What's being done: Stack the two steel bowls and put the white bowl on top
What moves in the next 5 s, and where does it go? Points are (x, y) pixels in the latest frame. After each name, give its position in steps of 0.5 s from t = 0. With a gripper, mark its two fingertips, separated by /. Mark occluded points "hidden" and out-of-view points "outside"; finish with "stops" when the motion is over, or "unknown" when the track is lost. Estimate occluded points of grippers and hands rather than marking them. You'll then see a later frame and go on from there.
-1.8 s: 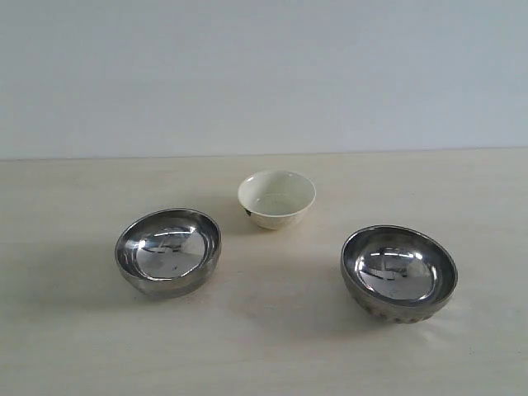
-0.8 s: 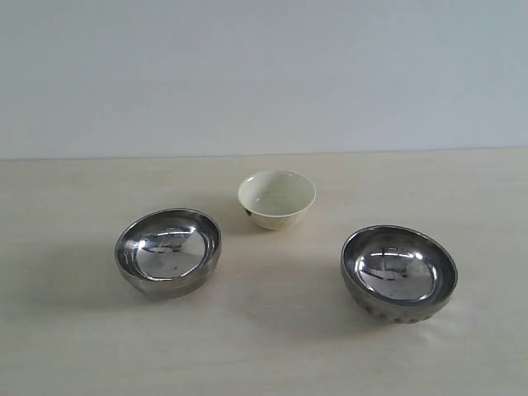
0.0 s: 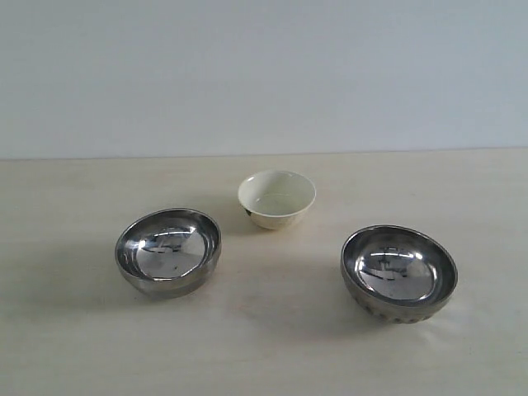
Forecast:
smooth steel bowl: (168, 252) (168, 252) (168, 252) (168, 252) (162, 260) (152, 272) (202, 274) (257, 273) (268, 271) (269, 280) (274, 283)
robot's right gripper: outside (363, 118)/(433, 146) (170, 229)/(246, 219) (161, 260)/(230, 257) (169, 262)/(232, 264) (200, 264)/(201, 264) (168, 209)/(169, 209) (313, 262)/(314, 261) (306, 249)/(307, 248) (307, 261)/(308, 261) (302, 264)/(315, 261)

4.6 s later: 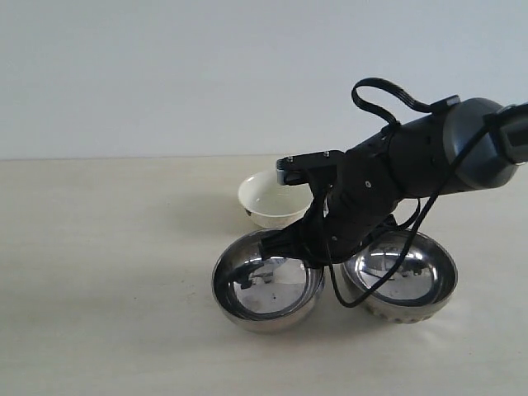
dimpled steel bowl: (398, 274) (400, 274) (403, 273) (405, 273) (405, 273) (405, 273) (397, 270) (359, 257) (320, 243) (287, 242) (283, 264)
robot's right gripper: (307, 261)/(308, 261) (293, 266)/(323, 259) (280, 241)/(322, 233) (280, 205)/(324, 197) (336, 249)/(380, 230) (359, 298)/(398, 270) (368, 325)/(401, 293) (393, 311)/(394, 310) (362, 231)/(363, 230) (237, 279)/(238, 279) (237, 295)/(237, 294)

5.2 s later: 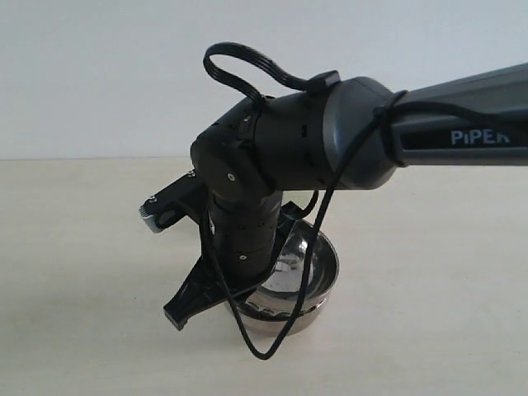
white ceramic bowl: (276, 200) (276, 200) hidden hidden hidden (276, 200) hidden (276, 200) (276, 200) (276, 200) (264, 201)
robot's right gripper: (234, 297)/(235, 297) (235, 305)/(236, 304) (217, 316)/(249, 282) (207, 257)/(208, 256) (211, 292)/(212, 291) (228, 248)/(228, 248) (233, 275)/(233, 275) (244, 213)/(251, 207) (294, 182)/(348, 177) (278, 209)/(323, 209) (291, 208)/(297, 208)

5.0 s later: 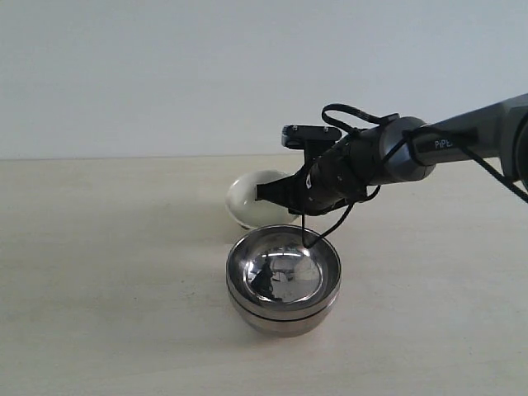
smooth steel bowl: (283, 285) (283, 285) (283, 285) (283, 285) (283, 285) (283, 285) (288, 282) (292, 280) stops
white ceramic bowl: (264, 201) (263, 183) (268, 174) (281, 221) (287, 255) (285, 259) (290, 264) stops
robot's right gripper: (291, 208)/(297, 208) (295, 178)/(295, 178) (311, 127)/(312, 127) (314, 222)/(314, 222) (315, 232)/(315, 232) (312, 241)/(312, 241) (298, 244)/(323, 237) (295, 205)/(323, 195) (321, 212)/(321, 212) (327, 227)/(327, 227) (327, 225)/(327, 225)

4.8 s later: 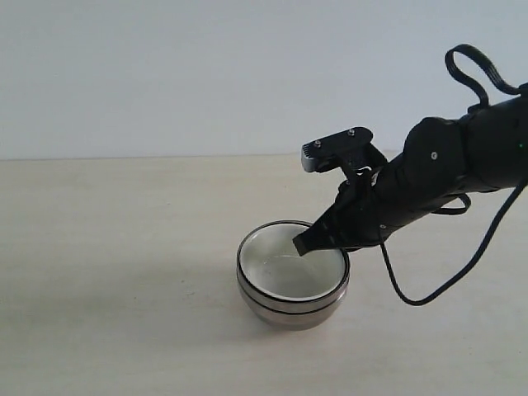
robot's right gripper: (328, 240)/(328, 240) (329, 173)/(329, 173) (416, 15)/(416, 15) outside outside outside outside outside outside outside outside

